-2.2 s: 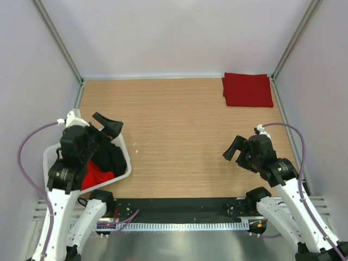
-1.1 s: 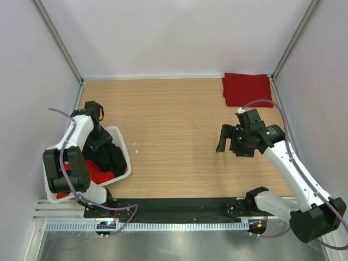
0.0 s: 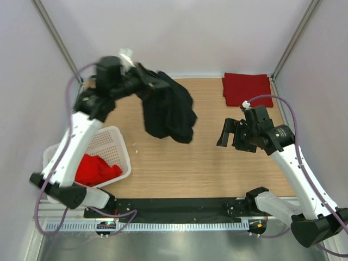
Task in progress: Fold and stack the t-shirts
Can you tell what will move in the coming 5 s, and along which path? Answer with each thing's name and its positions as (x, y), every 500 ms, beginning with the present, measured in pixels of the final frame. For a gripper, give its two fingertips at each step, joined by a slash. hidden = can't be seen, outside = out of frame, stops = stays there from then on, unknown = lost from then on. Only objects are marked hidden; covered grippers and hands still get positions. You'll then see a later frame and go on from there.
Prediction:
black t-shirt: (168, 109) (211, 140) (211, 140) (211, 140) (202, 137) (190, 133) (178, 131) (163, 128) (156, 124) (176, 137) (191, 146)
robot's left gripper: (166, 85)/(168, 83) (163, 134)/(174, 127) (171, 154)/(184, 149) (176, 153)/(187, 149) (179, 143)/(179, 143) (162, 95)/(162, 95) (149, 81)/(149, 81) (160, 71)/(160, 71) (113, 61)/(113, 61) (188, 72)/(188, 72) (201, 111)/(209, 111)
robot's right gripper: (218, 143)/(236, 147) (214, 149)/(230, 154) (201, 148)/(213, 151) (201, 146)/(210, 149) (206, 137)/(206, 137) (210, 112)/(210, 112) (197, 125)/(197, 126) (190, 125)/(190, 125) (158, 132)/(158, 132) (192, 124)/(192, 124) (234, 145)/(234, 145)

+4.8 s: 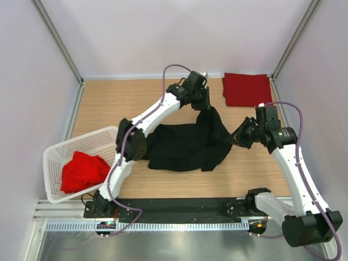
black t-shirt: (190, 146) (191, 147) (193, 148) (193, 148) (193, 148) (193, 148) (190, 142) (202, 142) (207, 145) (191, 128) (190, 127)
robot's left gripper: (207, 109)/(211, 109) (169, 112)/(184, 112) (151, 135)/(165, 137) (144, 137)/(156, 139) (151, 140)/(155, 140) (151, 141)/(151, 141) (138, 122)/(138, 122) (121, 115)/(121, 115) (148, 103)/(148, 103) (148, 78)/(151, 78) (141, 97)/(153, 95)
robot's right gripper: (226, 140)/(226, 140) (239, 140)/(247, 144) (204, 126)/(218, 130) (196, 125)/(208, 129) (201, 126)/(207, 129) (207, 126)/(207, 126) (243, 104)/(243, 104) (282, 113)/(282, 113) (272, 94)/(272, 94) (243, 78)/(244, 78) (230, 99)/(239, 103)

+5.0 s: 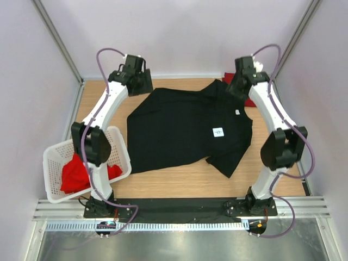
robot's left gripper: (140, 94)/(152, 91) (164, 142)/(176, 142) (181, 137)/(192, 136) (176, 135)/(188, 134) (148, 157)/(157, 156) (149, 168)/(158, 166) (150, 172)/(157, 170) (150, 173)/(156, 172) (152, 171)/(152, 171) (154, 166)/(154, 166) (154, 166)/(154, 166)
robot's right gripper: (230, 93)/(239, 97) (234, 156)/(242, 160) (230, 168)/(238, 173) (230, 164)/(239, 169) (231, 160)/(240, 165) (231, 164)/(240, 169) (230, 163)/(239, 168) (230, 163)/(239, 168) (227, 170)/(236, 176) (227, 172)/(234, 177) (229, 172)/(232, 174)

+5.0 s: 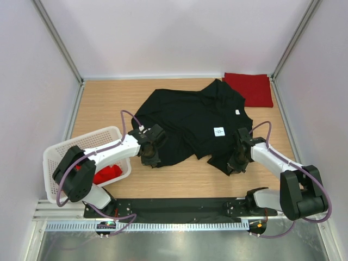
black t-shirt: (195, 125) (197, 122) (205, 117) (214, 125) (213, 127) (205, 107) (210, 114) (209, 145) (192, 132) (193, 126) (194, 118)
robot's left gripper: (154, 165)/(154, 165) (152, 147)/(152, 147) (136, 112)/(136, 112) (96, 79)/(96, 79) (104, 73)/(104, 73) (86, 66)/(86, 66) (61, 68)/(61, 68) (135, 70)/(135, 70) (143, 86)/(143, 86) (135, 82)/(135, 82) (135, 74)/(135, 74)
robot's right gripper: (229, 172)/(231, 173) (242, 137)/(242, 137) (279, 94)/(279, 94) outside (337, 57)/(337, 57) outside outside (284, 59)/(284, 59) (246, 80)/(246, 80) (245, 76)/(245, 76) (256, 68)/(256, 68)

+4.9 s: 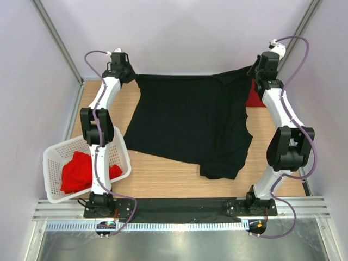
black t-shirt: (193, 121) (199, 93) (198, 76) (193, 125) (191, 151) (196, 147) (197, 142) (196, 145) (195, 148) stops
robot's left gripper: (136, 76)/(136, 76) (121, 48)/(121, 48) (50, 46)/(50, 46) (86, 44)/(86, 44) (148, 100)/(148, 100) (149, 85)/(149, 85) (147, 89)/(147, 89) (144, 91)/(144, 91) (140, 104)/(140, 104) (137, 111)/(137, 111) (137, 112)/(137, 112)
robot's right gripper: (254, 68)/(254, 68) (287, 47)/(287, 47) outside (321, 55)/(321, 55) (261, 107)/(261, 107) (257, 95)/(257, 95) (256, 91)/(256, 91) (256, 104)/(256, 104) (248, 129)/(248, 129) (247, 135)/(247, 135) (246, 142)/(246, 142)

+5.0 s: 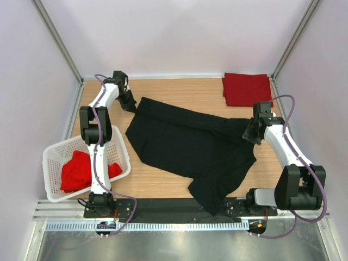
robot's left gripper: (137, 112)/(137, 112) (131, 112)/(138, 109) (139, 98)/(143, 95) (145, 104)/(148, 101) (145, 104)/(148, 101) (145, 104)/(148, 101) (145, 104)/(148, 101) (141, 106)/(148, 100) (142, 113)/(149, 110) (152, 138)/(159, 136) (152, 138)/(160, 136)
robot's right gripper: (246, 142)/(246, 142) (240, 142)/(249, 148) (248, 121)/(256, 127) (249, 122)/(257, 128) (252, 122)/(257, 126) (253, 122)/(253, 122) (257, 131)/(257, 131) (259, 119)/(266, 123) (225, 131)/(230, 133) (211, 142)/(212, 142) (213, 137)/(216, 137)

